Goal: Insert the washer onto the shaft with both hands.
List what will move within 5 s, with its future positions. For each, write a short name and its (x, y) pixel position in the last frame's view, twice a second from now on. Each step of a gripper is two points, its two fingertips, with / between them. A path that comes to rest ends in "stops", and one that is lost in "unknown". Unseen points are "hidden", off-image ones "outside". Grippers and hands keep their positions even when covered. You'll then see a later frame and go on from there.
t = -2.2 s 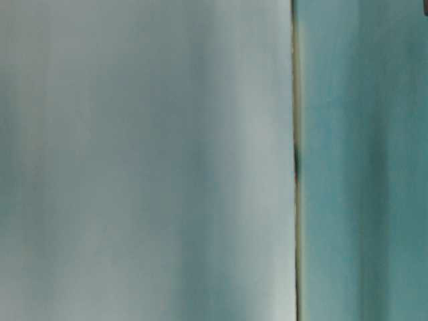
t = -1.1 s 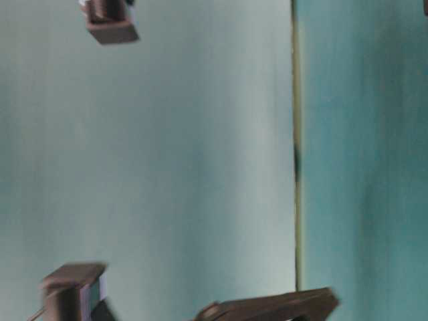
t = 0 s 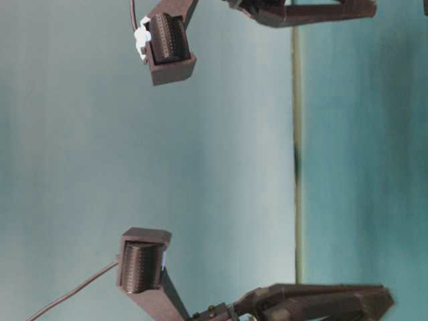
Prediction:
left gripper: (384, 290)/(392, 300) (392, 284)/(427, 304) (424, 275)/(427, 294) (427, 271)/(427, 289) (427, 270)/(427, 288) (427, 269)/(427, 286) (427, 266)/(427, 280) (427, 263)/(427, 277) (427, 261)/(427, 270) (427, 259)/(427, 265) (427, 259)/(427, 265)
right gripper: (374, 9)/(391, 0) (387, 13)/(408, 0) (410, 13)/(427, 0) (415, 12)/(427, 0) (420, 14)/(427, 0) (423, 18)/(427, 0) (423, 18)/(427, 0) (423, 18)/(427, 0) (424, 17)/(427, 0) (427, 8)/(427, 1) (427, 8)/(427, 1)

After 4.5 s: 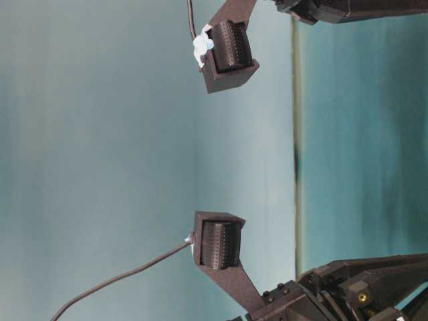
dark threaded steel shaft: hidden hidden (426, 36) (425, 36) (405, 40) (354, 69) (298, 101) (285, 104) (272, 107) (300, 103) (304, 106)
silver ring washer: hidden hidden hidden hidden hidden (345, 234) (301, 210) (278, 198) (255, 186) (268, 176) (266, 167)
left gripper: (427, 259)/(427, 265) (427, 259)/(427, 265) (427, 259)/(427, 265) (427, 259)/(427, 265) (401, 246)/(404, 252) (342, 222)/(347, 226) (299, 199)/(301, 201) (276, 189)/(274, 188) (254, 179)/(247, 175) (265, 169)/(258, 164) (262, 159)/(256, 154)
right gripper: (427, 8)/(427, 1) (427, 8)/(427, 1) (427, 12)/(427, 1) (425, 13)/(427, 1) (404, 18)/(413, 7) (358, 46)/(367, 38) (308, 78)/(316, 73) (297, 80)/(305, 75) (285, 83)/(293, 78) (312, 80)/(320, 75) (318, 84)/(326, 78)

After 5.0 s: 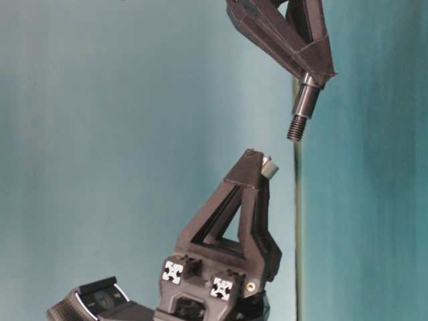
dark threaded steel shaft: (304, 106) (292, 126) (290, 128) (278, 134) (268, 129) (270, 126) (270, 126) (276, 130) (279, 130) (282, 131) (287, 131)
silver ring washer: (266, 167) (273, 163) (277, 165) (274, 156) (268, 137) (285, 118) (284, 119) (282, 126) (284, 123) (286, 121) (289, 118)
left gripper: (262, 159)/(255, 154) (268, 155)/(262, 149) (274, 156)/(268, 150) (271, 150)/(265, 145) (263, 130)/(256, 124) (280, 110)/(274, 103) (280, 111)/(274, 104) (277, 120)/(271, 112) (273, 127)/(266, 116) (270, 134)/(261, 120) (287, 164)/(284, 156)
right gripper: (318, 84)/(326, 78) (305, 104)/(314, 100) (302, 106)/(310, 102) (287, 112)/(295, 108) (286, 114)/(294, 109) (292, 110)/(300, 106) (293, 110)/(301, 106) (292, 111)/(300, 107) (293, 110)/(301, 106) (294, 109)/(302, 105) (296, 109)/(305, 105)

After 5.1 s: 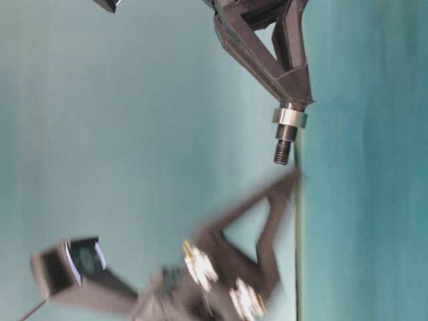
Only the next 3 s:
left gripper: (296, 176)/(296, 172) (304, 257)/(326, 274) (307, 267)/(331, 286) stops

